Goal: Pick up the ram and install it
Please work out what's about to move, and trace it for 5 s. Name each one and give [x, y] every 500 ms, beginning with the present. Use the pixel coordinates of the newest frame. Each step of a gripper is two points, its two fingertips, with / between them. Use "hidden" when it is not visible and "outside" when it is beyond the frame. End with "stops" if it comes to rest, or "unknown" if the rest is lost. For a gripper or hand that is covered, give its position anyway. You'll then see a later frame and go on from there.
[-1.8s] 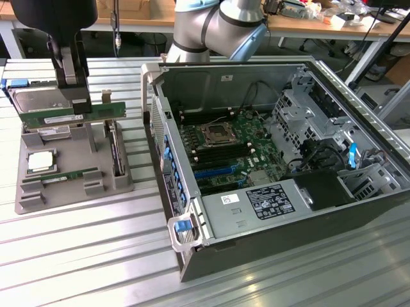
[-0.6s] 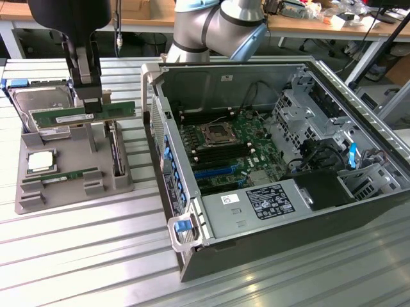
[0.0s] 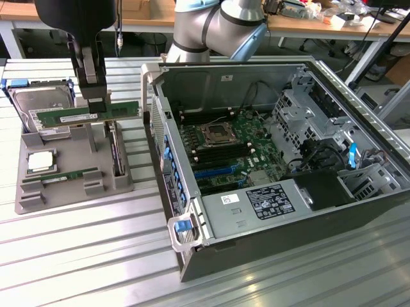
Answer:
green RAM stick: [89, 114] [96, 114] [104, 113] [111, 113] [120, 112] [125, 112] [130, 111] [136, 111] [141, 110] [145, 110] [150, 109]
gripper: [99, 109]/[99, 110] [107, 108]/[108, 109] [113, 108]/[113, 108] [121, 107]/[121, 108] [128, 106]/[128, 107] [134, 106]/[134, 107] [139, 106]/[140, 107] [144, 105]/[144, 106] [149, 105]/[150, 106] [153, 105]/[153, 106] [158, 104]/[158, 105]

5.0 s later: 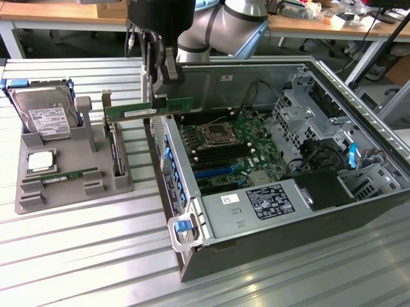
green RAM stick: [150, 109] [156, 109] [160, 109] [165, 108] [171, 108] [176, 108] [180, 107] [185, 107] [190, 107] [195, 106] [200, 106]
gripper: [158, 104]/[158, 105] [163, 104]/[164, 105] [168, 103]/[168, 104] [172, 103]/[172, 104] [178, 103]/[178, 104] [183, 102]/[183, 103] [187, 102]/[188, 103] [191, 102]/[192, 103] [197, 101]/[197, 102] [202, 101]/[203, 102] [208, 100]/[209, 101]

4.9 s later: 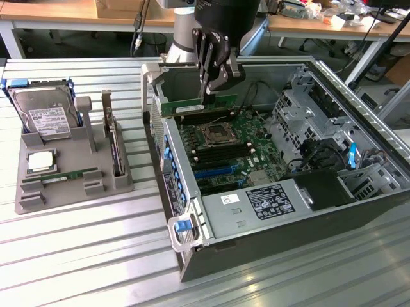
green RAM stick: [199, 106] [204, 106] [210, 105] [215, 105] [220, 104] [224, 104] [227, 104] [230, 104] [234, 104] [237, 103] [241, 103]
gripper: [207, 101]/[207, 101] [212, 100]/[213, 101] [217, 100]/[217, 101] [222, 100]/[222, 100] [227, 99]/[227, 100] [230, 99]/[231, 100] [233, 99]/[234, 99] [237, 98]/[237, 99] [240, 98]/[241, 99] [243, 98]/[244, 99] [247, 98]/[248, 98]

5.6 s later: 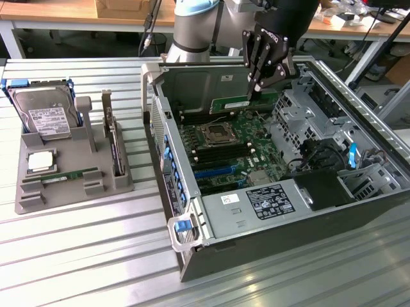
green RAM stick: [245, 103] [249, 102] [252, 102] [255, 102] [258, 102] [262, 101] [267, 101] [271, 101] [275, 100] stops
gripper: [251, 97]/[252, 98] [256, 97]/[256, 98] [258, 97]/[259, 98] [261, 97]/[261, 97] [265, 96]/[266, 97] [269, 96]/[270, 97] [274, 95]/[275, 96] [278, 95]/[279, 96] stops

